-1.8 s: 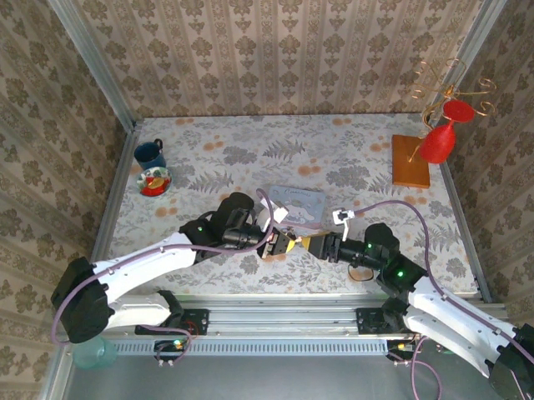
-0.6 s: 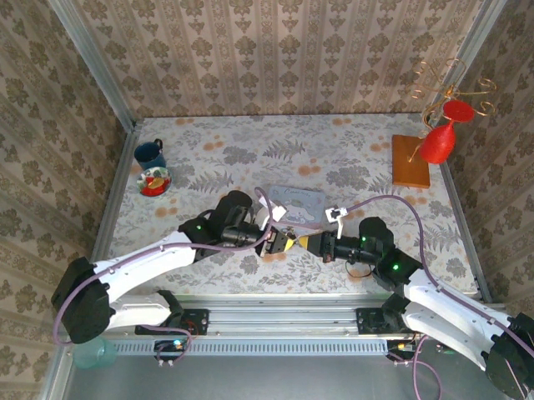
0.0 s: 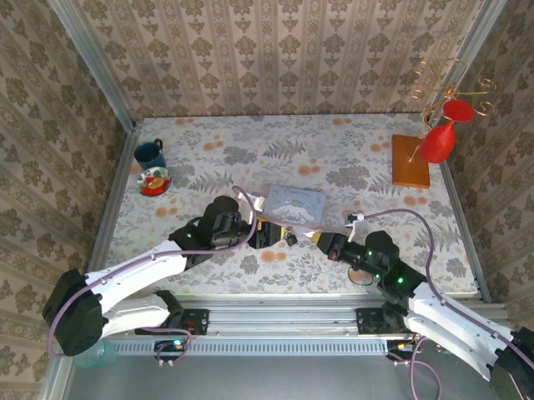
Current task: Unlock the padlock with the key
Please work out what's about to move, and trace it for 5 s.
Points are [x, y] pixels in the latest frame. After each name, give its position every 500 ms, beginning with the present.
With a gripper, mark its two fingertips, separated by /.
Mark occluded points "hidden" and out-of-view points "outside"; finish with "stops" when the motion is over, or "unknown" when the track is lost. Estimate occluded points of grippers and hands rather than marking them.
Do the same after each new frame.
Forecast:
small black padlock: [290, 238] [291, 238] hidden hidden hidden hidden hidden [296, 227] hidden hidden hidden
robot's left gripper: [272, 225]/[283, 230] [275, 244]/[290, 246] [283, 233]/[298, 234] [281, 229]/[297, 230] [285, 234]/[296, 235] [289, 237]/[292, 237] [289, 236]/[292, 236] [298, 233]/[300, 232] [296, 228]/[297, 227] [297, 220]/[298, 219] [299, 222]/[300, 221]
robot's right gripper: [313, 236]/[314, 236] [325, 234]/[325, 235] [325, 235]/[326, 235] [325, 236]/[326, 237] [326, 237]/[326, 237] [325, 240]/[325, 240] [320, 248]/[321, 248] [311, 238]/[311, 238] [314, 231]/[314, 231] stops

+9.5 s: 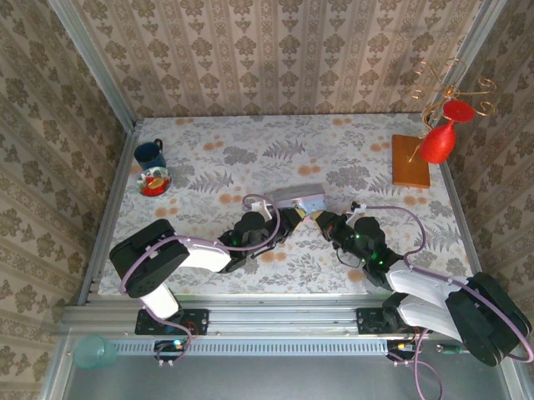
light blue tin box: [297, 204] [298, 204] [299, 204] [300, 204] [300, 205] [301, 207] [304, 210] stops
robot's left gripper: [303, 215]/[304, 214] [302, 213]/[303, 212] [306, 216]/[307, 215] [307, 215]/[308, 214] [307, 216]/[308, 215] [307, 219]/[309, 218] [308, 222]/[309, 220] stops
robot's right gripper: [313, 216]/[313, 216] [309, 221]/[309, 221] [314, 221]/[314, 221] [314, 221]/[314, 221] [313, 221]/[313, 221] [313, 225]/[314, 226] [313, 228]/[314, 229] [313, 229]/[315, 232] stops

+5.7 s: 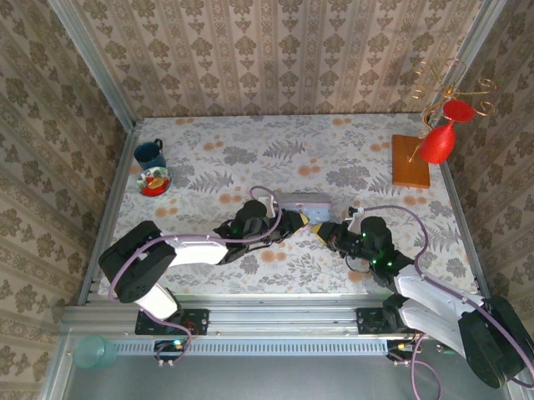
robot's left gripper: [306, 222]/[307, 221] [306, 223]/[307, 222] [306, 224]/[307, 223] [306, 225]/[308, 224] [307, 226]/[309, 225] [307, 226]/[309, 225] [308, 238]/[310, 238] [306, 230]/[307, 229] [307, 226]/[308, 225] [309, 227]/[310, 226] [312, 228]/[313, 227]

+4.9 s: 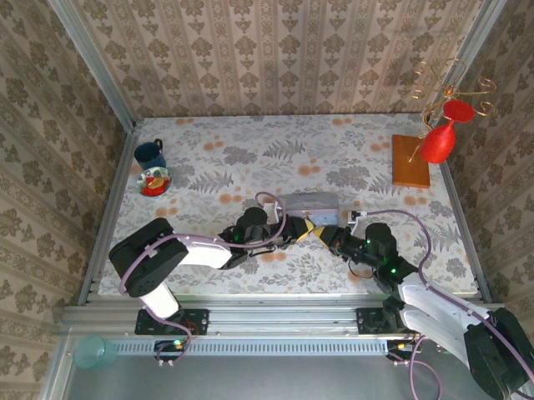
light blue tin box: [310, 212] [310, 212] [308, 213] [302, 219] [300, 217] [299, 217] [299, 216] [300, 214] [300, 216] [286, 217] [282, 217]
robot's left gripper: [312, 228]/[313, 227] [313, 228]/[314, 227] [312, 229]/[313, 228] [303, 234]/[305, 233] [302, 229]/[303, 228] [303, 230]/[304, 229] [303, 230]/[304, 229] [304, 230]/[305, 229] [305, 231]/[306, 230] [285, 235]/[286, 234] [282, 237]/[284, 236]
robot's right gripper: [316, 232]/[316, 233] [317, 232]/[317, 232] [316, 231]/[318, 234] [316, 231]/[318, 235] [313, 236]/[315, 240] [312, 237]/[314, 240] [311, 236]/[312, 237] [311, 234]/[311, 235] [310, 234]/[312, 236] [300, 240]/[306, 238] [291, 257]/[298, 249]

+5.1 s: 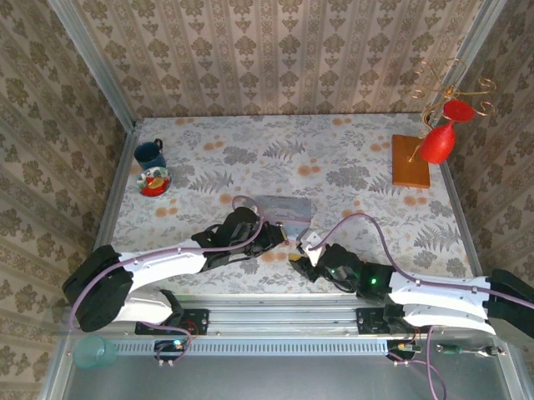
robot's left gripper: [282, 237]/[284, 236] [285, 242]/[287, 241] [287, 241]/[289, 240] [289, 243]/[290, 242] [283, 241]/[285, 240] [270, 245]/[273, 245] [260, 236]/[275, 236] [220, 213]/[238, 209] [241, 213]/[257, 211] [244, 213]/[260, 211] [246, 218]/[262, 215]
robot's right gripper: [291, 254]/[298, 246] [288, 251]/[295, 244] [290, 244]/[292, 242] [291, 249]/[293, 248] [288, 253]/[298, 249] [318, 245]/[333, 248] [314, 251]/[329, 252] [274, 249]/[289, 248] [270, 250]/[284, 249] [271, 246]/[278, 246] [279, 248]/[283, 247]

